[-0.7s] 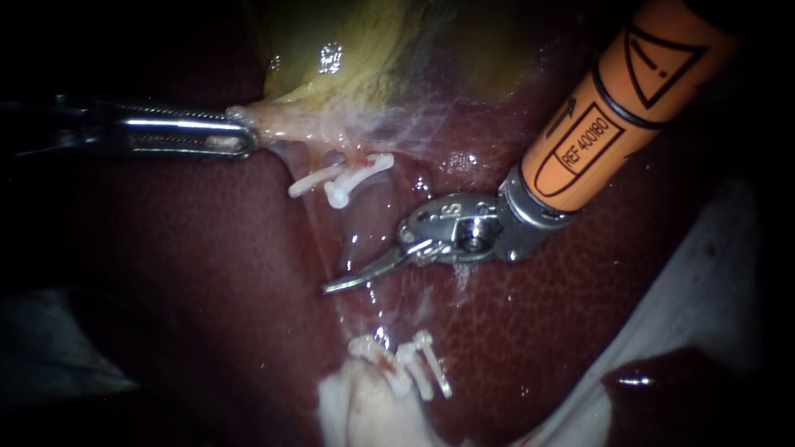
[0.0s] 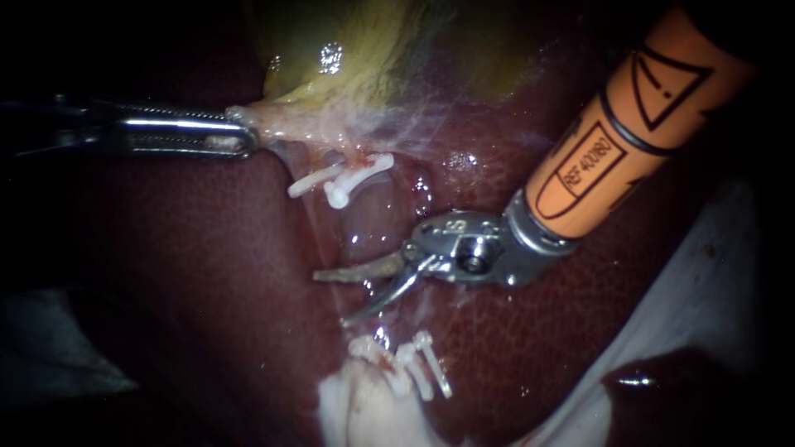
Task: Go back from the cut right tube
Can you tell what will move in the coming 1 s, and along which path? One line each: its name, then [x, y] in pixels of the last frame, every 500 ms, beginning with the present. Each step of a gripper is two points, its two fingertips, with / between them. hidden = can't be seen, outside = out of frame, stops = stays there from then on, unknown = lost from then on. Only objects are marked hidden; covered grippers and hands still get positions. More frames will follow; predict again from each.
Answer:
left gripper: [250, 123]/[253, 144] [250, 123]/[253, 144] [264, 133]/[267, 153]
right gripper: [312, 274]/[343, 323] [436, 241]/[447, 305] [488, 219]/[493, 290]

